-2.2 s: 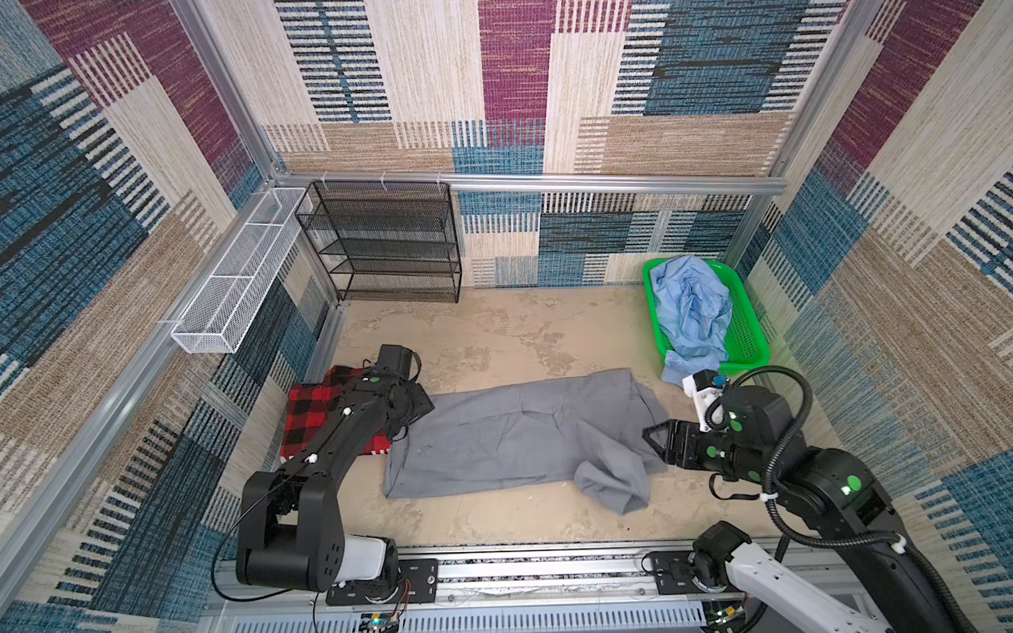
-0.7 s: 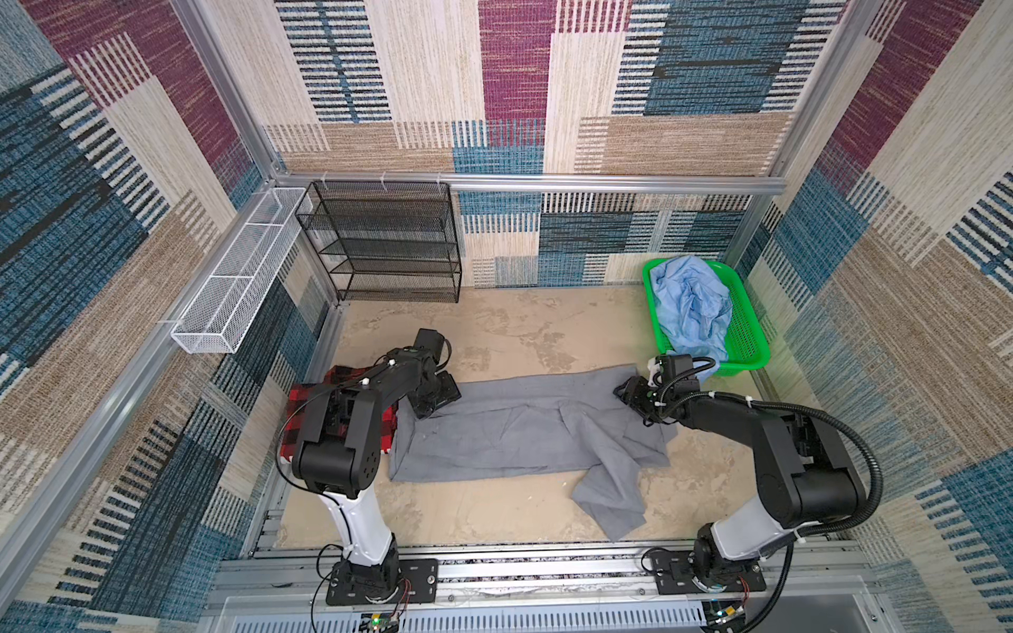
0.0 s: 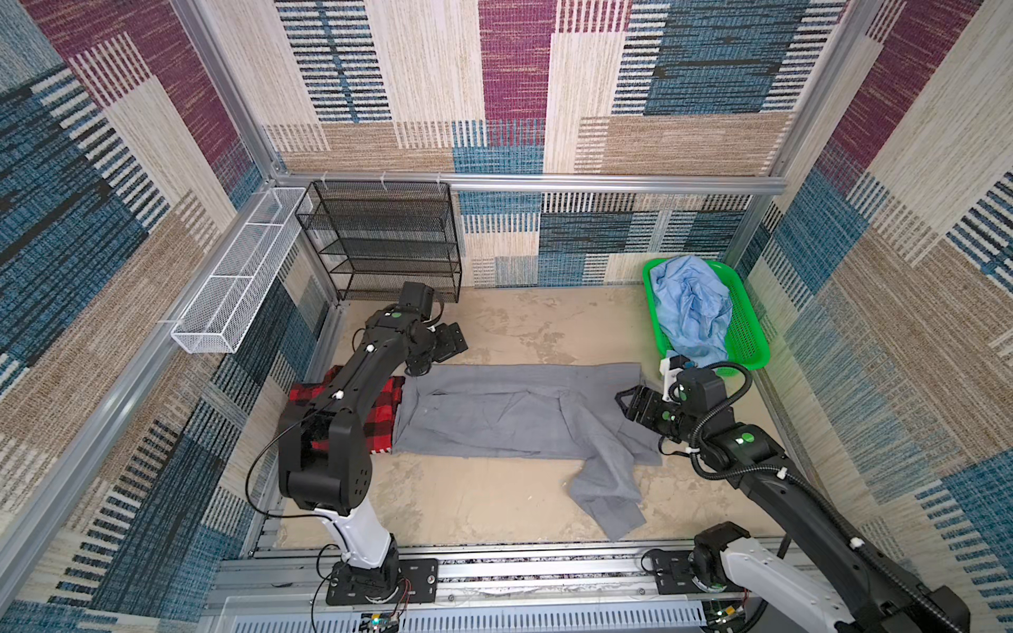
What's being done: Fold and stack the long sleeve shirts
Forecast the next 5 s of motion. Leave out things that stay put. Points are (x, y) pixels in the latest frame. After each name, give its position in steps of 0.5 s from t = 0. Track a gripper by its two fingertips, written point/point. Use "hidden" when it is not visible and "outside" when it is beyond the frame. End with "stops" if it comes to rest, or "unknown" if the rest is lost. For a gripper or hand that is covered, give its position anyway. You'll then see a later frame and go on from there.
robot's left gripper: (432, 363)/(465, 346) (416, 402)/(454, 390) (407, 410)/(446, 400) (405, 410)/(444, 399) (403, 409)/(441, 398) (398, 409)/(436, 396) (394, 409)/(431, 395) stops
robot's right gripper: (616, 396)/(640, 408) (607, 471)/(636, 477) (606, 514)/(634, 516) (602, 528)/(626, 528) (600, 518)/(602, 518) (562, 442)/(564, 442) (509, 403)/(511, 403) (483, 372)/(484, 371) (464, 378)/(465, 378) (449, 393)/(465, 387) (539, 357)/(561, 357)

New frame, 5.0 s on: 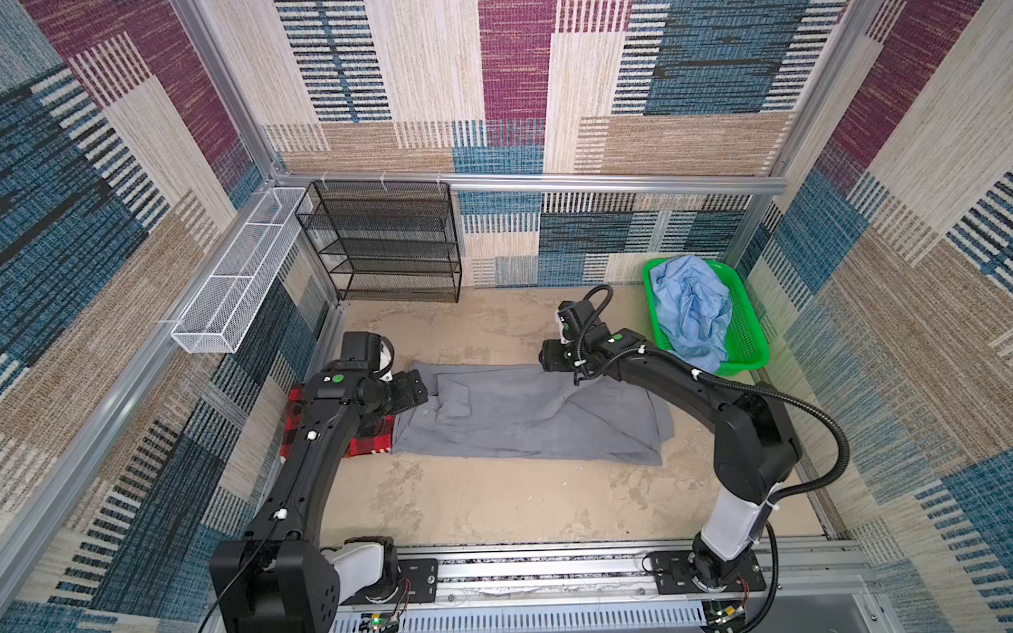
robot's left gripper: (391, 407)/(426, 392) (404, 407)/(437, 391) (406, 408)/(439, 393) (406, 408)/(439, 393) (406, 408)/(439, 393) (406, 408)/(439, 392) (403, 404)/(441, 390) (367, 410)/(410, 393) (367, 412)/(410, 393) (367, 413)/(409, 393) (383, 413)/(422, 394)
robot's right gripper: (540, 357)/(561, 357) (578, 346)/(594, 350) (585, 363)/(591, 364) (600, 388)/(606, 390) (581, 359)/(592, 363) (592, 393)/(599, 395) (546, 370)/(562, 373) (464, 397)/(480, 401) (441, 397)/(455, 401) (437, 375)/(451, 378) (590, 349)/(605, 358)

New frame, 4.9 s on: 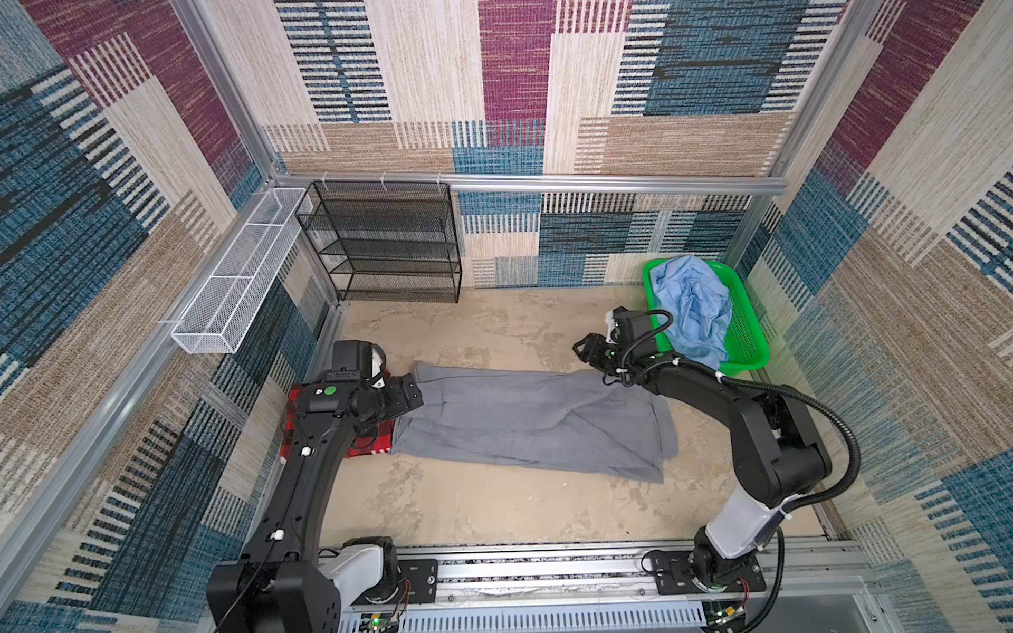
robot's left gripper: (380, 413)/(420, 394) (388, 412)/(426, 394) (388, 412)/(426, 394) (389, 413)/(426, 394) (389, 413)/(426, 394) (391, 414)/(428, 396) (392, 413)/(428, 395) (391, 413)/(428, 395) (393, 415)/(429, 397) (405, 424)/(438, 403) (423, 472)/(455, 448)
robot's right gripper: (573, 347)/(588, 355) (617, 366)/(632, 376) (619, 367)/(634, 378) (619, 378)/(624, 381) (630, 399)/(631, 400) (617, 371)/(624, 377) (582, 380)/(589, 387) (576, 416)/(582, 421) (594, 398)/(612, 410) (612, 441)/(631, 454) (586, 389)/(604, 397)

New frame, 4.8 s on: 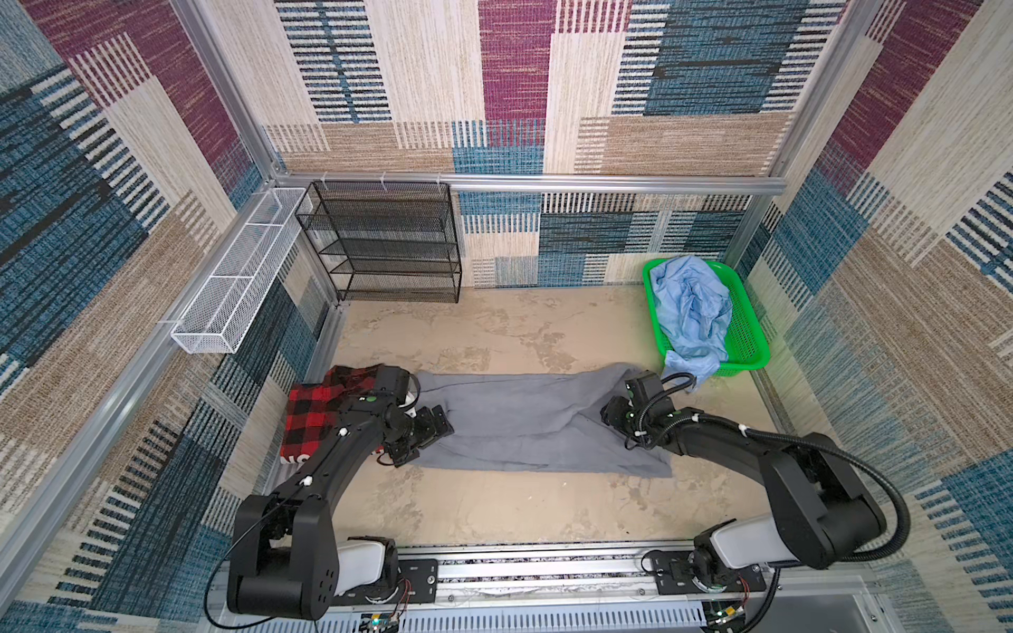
grey long sleeve shirt: (541, 421) (529, 408) (516, 395) (512, 390) (531, 417) (547, 441) (542, 446) (529, 448) (524, 460) (519, 472) (520, 472)
robot's left gripper: (419, 453)/(452, 430) (427, 492)/(458, 467) (397, 433)/(437, 410) (357, 424)/(399, 399) (362, 426)/(402, 401) (393, 444)/(427, 417) (411, 457)/(446, 433) (408, 474)/(441, 446) (401, 453)/(436, 426) (400, 383)/(436, 363) (395, 388)/(426, 366)
robot's right gripper: (602, 412)/(620, 423) (563, 357)/(581, 363) (503, 357)/(525, 357) (447, 414)/(466, 413) (495, 451)/(514, 448) (573, 435)/(598, 436) (568, 369)/(590, 375) (500, 367)/(518, 365) (478, 399)/(493, 390) (459, 372)/(473, 363) (456, 378)/(472, 368)

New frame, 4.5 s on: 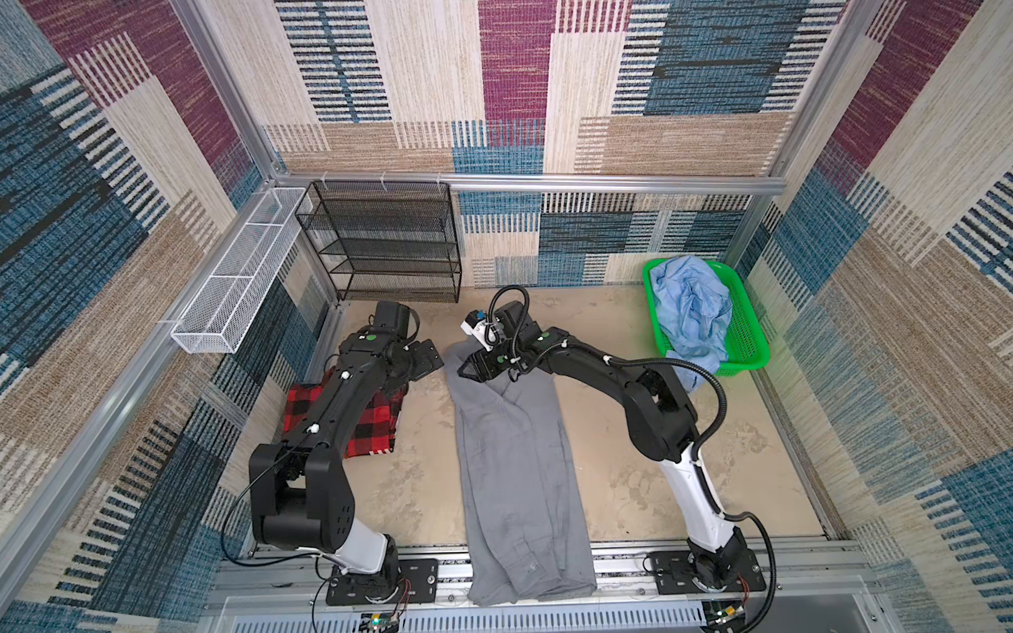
robot's left gripper: (400, 383)/(436, 362) (395, 388)/(426, 366) (396, 387)/(427, 366) (398, 383)/(428, 362) (417, 371)/(448, 355) (454, 346)/(485, 334) (471, 352)/(493, 345) (489, 340)/(490, 340) (481, 341)/(482, 340) (469, 330)/(484, 329) (441, 349)/(466, 348)
robot's right gripper: (459, 372)/(473, 363) (457, 378)/(472, 368) (464, 370)/(469, 367) (491, 360)/(491, 360) (489, 372)/(489, 371) (493, 366)/(493, 366) (495, 368)/(495, 368) (497, 372)/(498, 371) (506, 370)/(507, 370) (506, 374)/(507, 374) (503, 361)/(513, 359)

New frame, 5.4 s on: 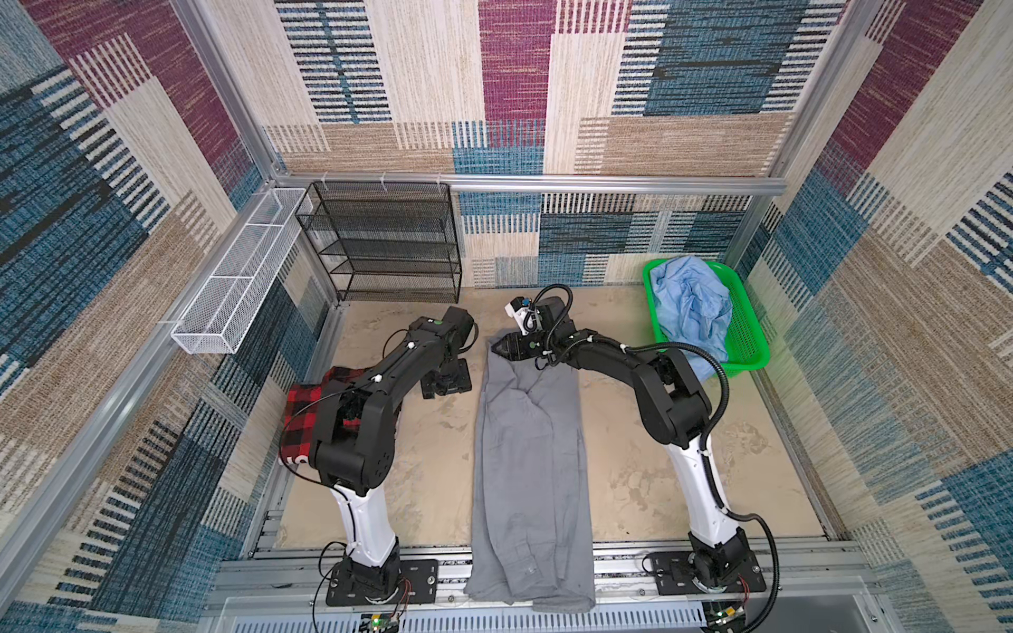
robot's left gripper: (435, 395)/(460, 391) (438, 407)/(462, 402) (440, 409)/(463, 404) (441, 409)/(465, 404) (441, 410)/(464, 405) (441, 412)/(464, 407) (460, 418)/(484, 414) (468, 424)/(491, 420) stops
robot's right gripper: (492, 348)/(502, 345) (496, 351)/(497, 351) (512, 347)/(513, 347) (499, 321)/(503, 321) (493, 335)/(495, 336) (501, 330)/(503, 330) (504, 314)/(511, 315) (506, 332)/(514, 332) (508, 335)/(512, 335) (518, 330)/(518, 330) (516, 325)/(522, 326)

